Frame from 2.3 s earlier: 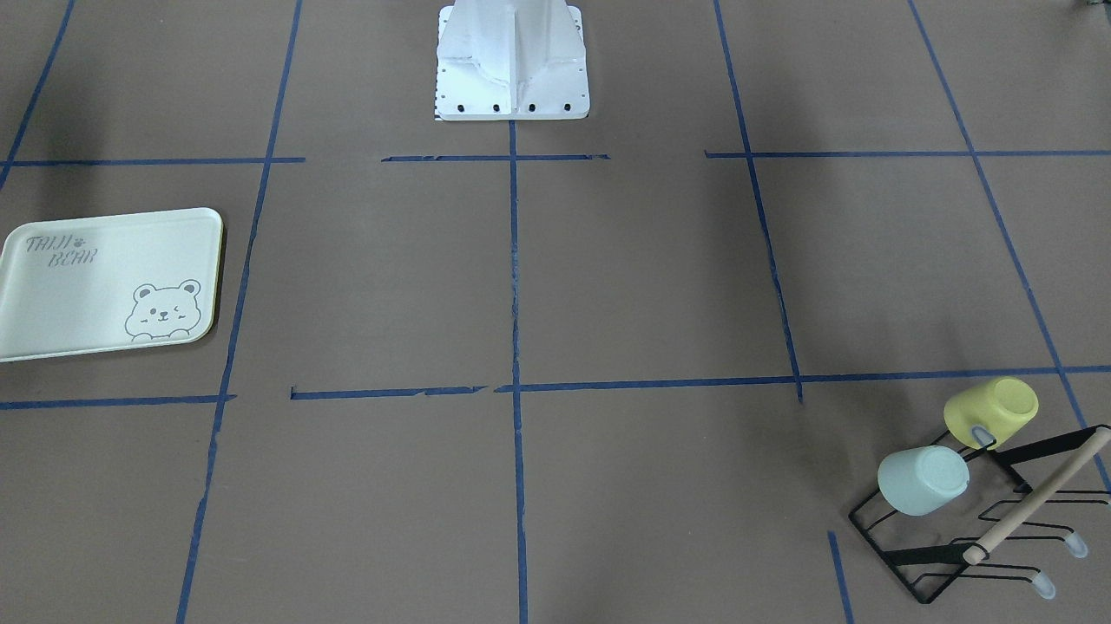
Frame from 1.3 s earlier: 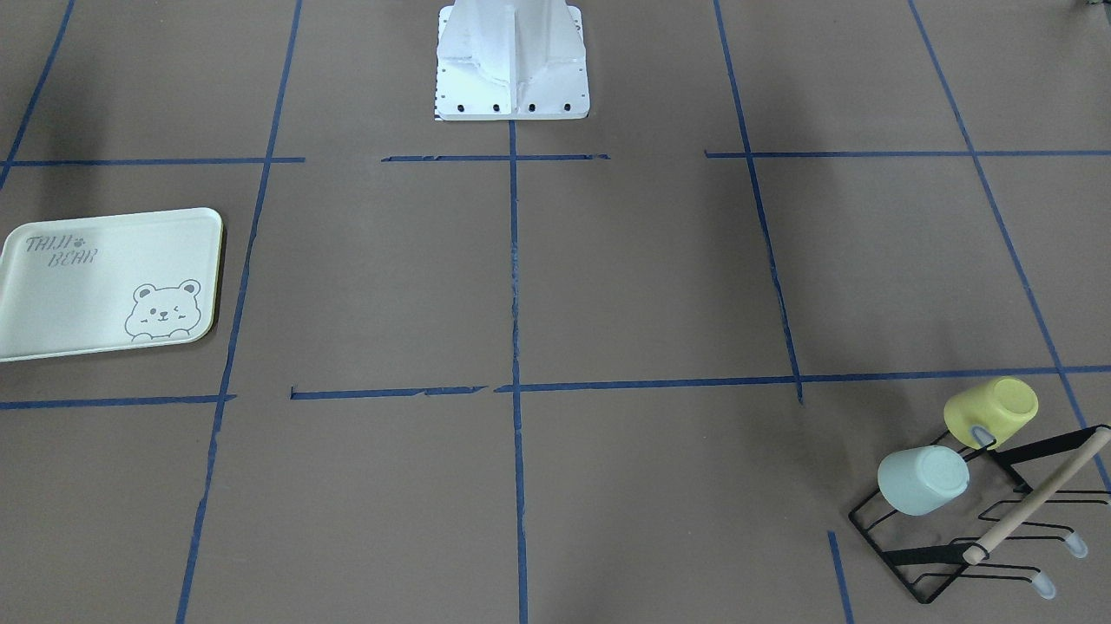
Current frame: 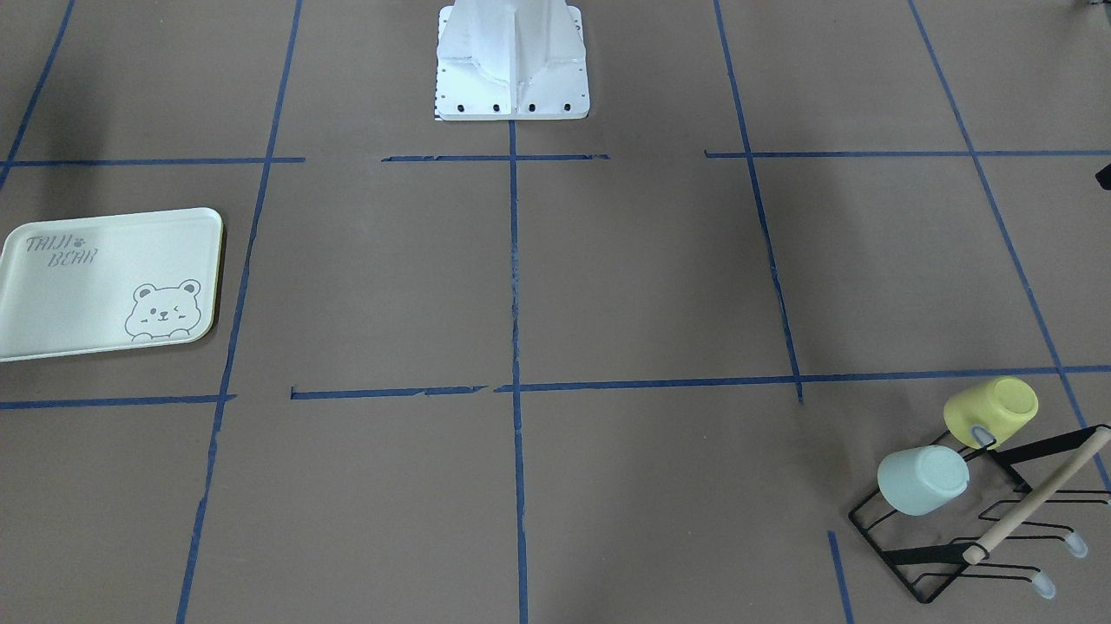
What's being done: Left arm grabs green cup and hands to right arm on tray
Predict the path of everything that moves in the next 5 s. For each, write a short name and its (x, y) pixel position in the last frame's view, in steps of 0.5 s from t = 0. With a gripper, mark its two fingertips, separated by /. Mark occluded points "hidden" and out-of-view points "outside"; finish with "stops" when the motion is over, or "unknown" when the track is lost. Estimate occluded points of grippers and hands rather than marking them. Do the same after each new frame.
pale green cup: (922, 480) (922, 480) (922, 480) (922, 480) (922, 480) (922, 480) (922, 480) (922, 481) (927, 485) (922, 424) (917, 363)
robot's left gripper: outside/(1106, 184) outside/(1054, 254) (1046, 343)/(976, 361) (1002, 418)/(933, 447) (984, 460)/(915, 488) (974, 461)/(905, 488) (973, 457)/(906, 483) (961, 460)/(904, 482) (958, 466)/(911, 484) (987, 413)/(938, 431) (989, 348)/(936, 364)

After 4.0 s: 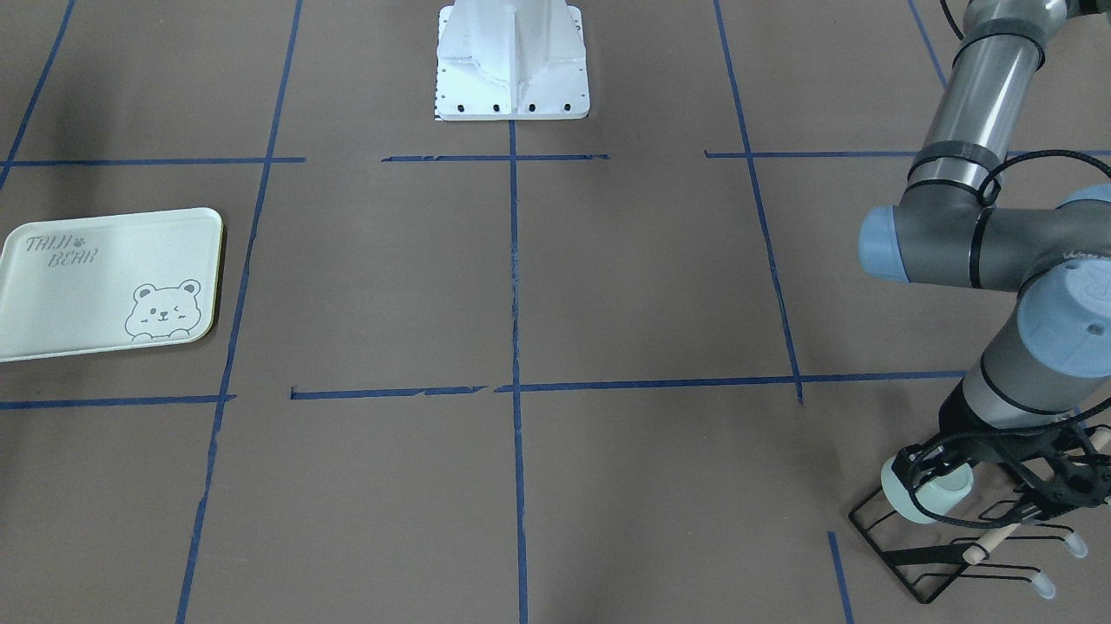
pale green cup: (927, 485) (922, 424) (917, 363) (893, 299) (751, 221) (641, 161) (573, 125) (557, 109) (542, 94) (523, 64) (503, 35)
robot's left gripper: (958, 466)/(911, 484) (987, 413)/(938, 431) (989, 348)/(936, 364) (931, 272)/(886, 288) (765, 184)/(725, 192) (662, 147)/(628, 144) (601, 119)/(574, 103) (577, 119)/(560, 93) (560, 103)/(553, 73) (540, 70)/(538, 38) (519, 50)/(519, 18)
robot's right gripper: outside outside outside outside (110, 206)/(49, 224) (210, 173)/(164, 196) (274, 120)/(239, 148) (347, 71)/(312, 107) (401, 23)/(377, 75) (403, 1)/(402, 64) outside/(429, 42)

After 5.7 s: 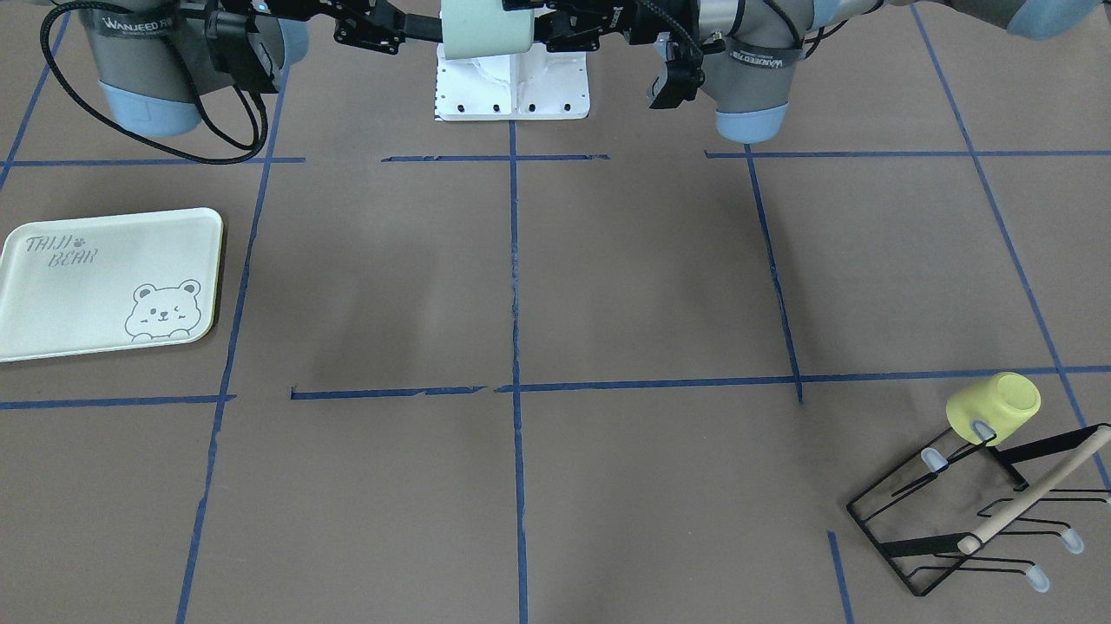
pale green cup: (486, 19) (477, 15) (477, 10) (472, 8) (458, 9) (445, 10) (342, 83) (224, 168) (106, 253) (81, 256) (65, 258)
robot's left gripper: (503, 34)/(501, 4) (493, 32)/(493, 1) (493, 27)/outside (500, 32)/outside (508, 40)/outside (514, 48)/(518, 1) (534, 92)/(535, 51) (567, 194)/(542, 169) (660, 246)/(604, 239) (784, 240)/(711, 238) (880, 229)/(801, 223)
robot's right gripper: outside/(447, 30) outside/(457, 21) outside outside outside outside (338, 47)/(338, 49) (221, 179)/(220, 180) (114, 248)/(113, 248) (76, 256)/(73, 256) (95, 253)/(93, 254)

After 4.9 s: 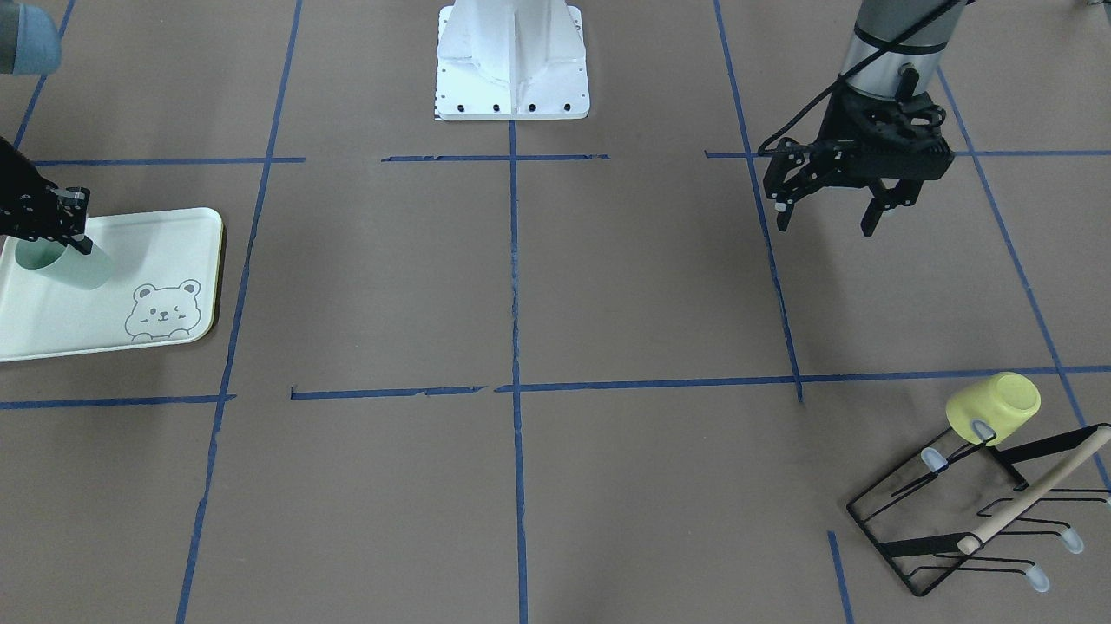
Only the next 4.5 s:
pale green cup: (63, 258) (70, 258) (78, 258) stops
robot's left gripper: (860, 233)/(783, 229) (898, 218)/(819, 212) (899, 214)/(820, 208) (901, 214)/(822, 207) (935, 215)/(854, 208) (1050, 203)/(964, 189) outside/(1109, 183) outside outside outside
robot's right gripper: (91, 253)/(89, 253) (101, 255)/(99, 255) (105, 255)/(99, 257) (116, 247)/(61, 258) (52, 229)/outside outside outside outside stops

